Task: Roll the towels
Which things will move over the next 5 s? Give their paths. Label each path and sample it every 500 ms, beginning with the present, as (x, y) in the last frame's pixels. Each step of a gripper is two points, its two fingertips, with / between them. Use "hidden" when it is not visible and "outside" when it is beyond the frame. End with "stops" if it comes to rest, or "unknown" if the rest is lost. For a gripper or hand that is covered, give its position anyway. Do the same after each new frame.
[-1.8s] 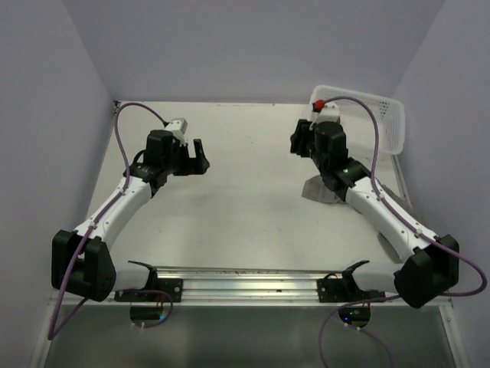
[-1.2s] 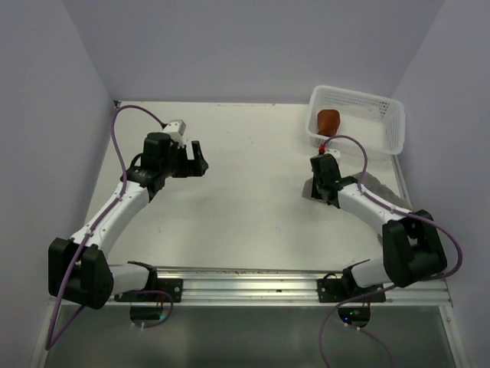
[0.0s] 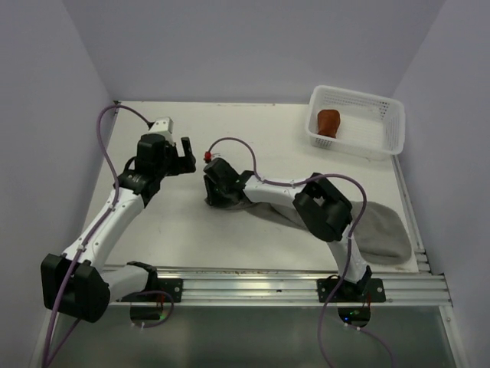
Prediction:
grey towel: (325, 220) (319, 219) (319, 219) (319, 219) (309, 217) (283, 211) (261, 206) (248, 205) stops
robot's left gripper: (168, 161)/(194, 159) (167, 162)/(193, 160) (188, 212)/(207, 205) (196, 209)/(210, 200) (202, 203)/(210, 198) (202, 197)/(202, 197) (151, 173)/(151, 173) stops
robot's right gripper: (210, 200)/(215, 199) (231, 177)/(243, 176) (279, 195)/(290, 196) (283, 201)/(294, 202) (286, 201)/(296, 202) (291, 201)/(302, 201) (295, 206)/(307, 207) (301, 218)/(317, 222) (301, 238)/(316, 242) (304, 240)/(304, 240) (299, 222)/(304, 223)

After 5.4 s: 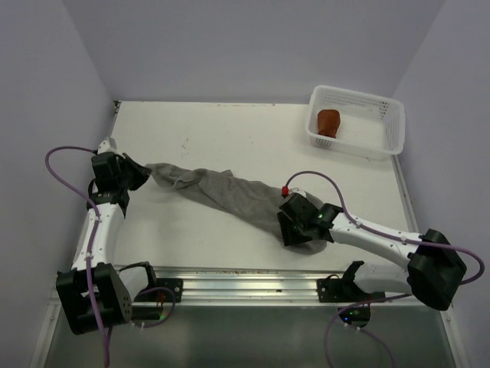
grey towel: (248, 205) (243, 199) (238, 193) (237, 193) (243, 193) stops
robot's left gripper: (149, 170)/(149, 170) (150, 170)/(150, 170) (145, 166)/(145, 166) (137, 160)/(137, 160) (149, 158)/(149, 158) (153, 159)/(153, 159) (154, 160)/(154, 160) (155, 159)/(155, 159) (156, 160)/(156, 160) (145, 163)/(145, 163) (146, 164)/(146, 164)
robot's right gripper: (285, 240)/(299, 237) (294, 233)/(294, 233) (311, 193)/(311, 193) (320, 191)/(320, 191) (322, 166)/(332, 170) (306, 218)/(315, 220) (302, 224)/(313, 230) (306, 214)/(312, 219) (311, 197)/(311, 198) (324, 188)/(324, 188) (321, 187)/(328, 196)

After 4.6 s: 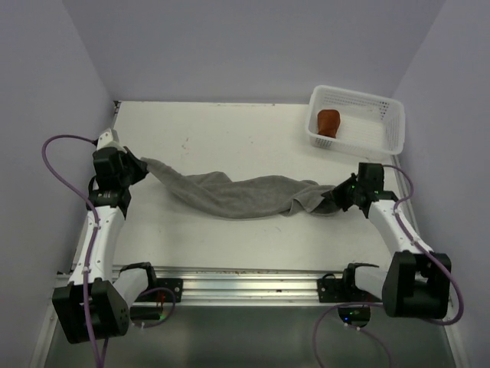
grey towel: (243, 193) (245, 193) (246, 193) (247, 193) (248, 193) (248, 193) (248, 193) (247, 193) (251, 181) (256, 158) (250, 147)
robot's left gripper: (144, 163)/(144, 163) (147, 164)/(147, 164) (151, 164)/(151, 164) (152, 163)/(152, 163) (153, 163)/(153, 163) (155, 163)/(155, 163) (156, 163)/(156, 163) (155, 163)/(155, 163) (143, 145)/(143, 145) (126, 121)/(126, 121) (111, 118)/(111, 118)
robot's right gripper: (323, 195)/(323, 195) (323, 185)/(331, 195) (329, 194)/(338, 203) (312, 219)/(320, 228) (314, 214)/(320, 223) (313, 210)/(317, 217) (313, 213)/(315, 216) (317, 200)/(317, 200) (340, 161)/(340, 161) (361, 125)/(361, 126) (363, 115)/(363, 115)

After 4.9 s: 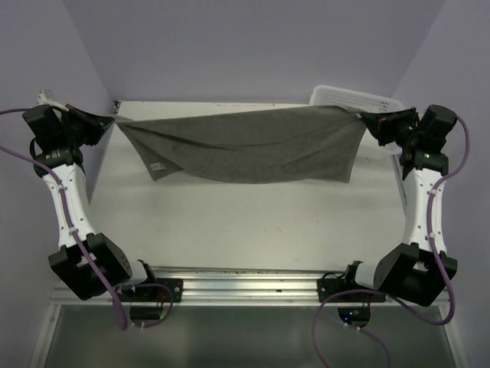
grey towel: (250, 146) (249, 154) (241, 178) (242, 180) (243, 181) (246, 178) (248, 178) (248, 183) (249, 186) (250, 188) (250, 189)
robot's left gripper: (111, 119)/(111, 119) (108, 123)/(108, 123) (90, 144)/(90, 144) (116, 154)/(116, 154) (135, 137)/(135, 137) (140, 127)/(140, 127) (145, 142)/(145, 142) (141, 165)/(141, 165) (144, 175)/(144, 175) (143, 180)/(143, 180) (142, 184)/(142, 184)
robot's right gripper: (363, 115)/(363, 115) (370, 117)/(370, 117) (371, 143)/(371, 143) (354, 165)/(354, 165) (346, 148)/(346, 148) (349, 134)/(349, 134) (349, 151)/(349, 151) (351, 171)/(351, 171) (352, 184)/(352, 184) (355, 189)/(355, 189) (356, 191)/(356, 191)

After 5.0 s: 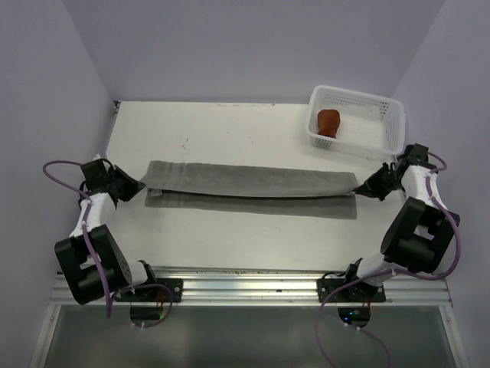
grey towel: (250, 189) (250, 190) (250, 190) (250, 190) (250, 190) (250, 190) (251, 190) (255, 190) (262, 189) (278, 185) (301, 184)
robot's left gripper: (143, 184)/(143, 184) (146, 191)/(148, 189) (143, 192)/(147, 186) (139, 185)/(145, 179) (150, 180)/(158, 173) (161, 161)/(176, 156) (165, 162)/(181, 159) (165, 163)/(181, 159) (166, 163)/(182, 160) (167, 166)/(183, 163) (170, 167)/(187, 164)
robot's right gripper: (356, 192)/(356, 192) (354, 194)/(354, 194) (351, 196)/(351, 196) (351, 200)/(355, 204) (355, 190)/(366, 198) (350, 189)/(362, 197) (346, 194)/(358, 200) (353, 196)/(354, 197) (360, 178)/(360, 178) (366, 159)/(367, 159) (394, 151)/(395, 152)

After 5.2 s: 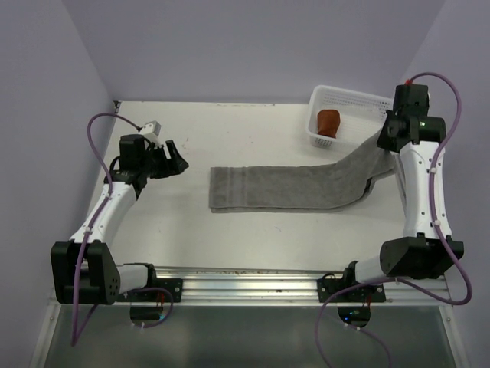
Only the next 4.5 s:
grey towel: (308, 182) (286, 186) (276, 186) (267, 187) (261, 188) (257, 188) (255, 187) (254, 186) (251, 185) (250, 183)
robot's left gripper: (171, 167)/(187, 164) (171, 168)/(188, 165) (172, 168)/(189, 165) (175, 170)/(192, 168) (177, 170)/(194, 168) (178, 171)/(196, 169) stops
robot's right gripper: (387, 146)/(388, 147) (331, 151)/(331, 152) (276, 154)/(277, 154) (251, 157)/(252, 157) (233, 171)/(234, 171) (226, 175)/(227, 175) (225, 169)/(226, 169) (225, 165)/(226, 165) (227, 157)/(228, 158) (224, 148)/(225, 148)

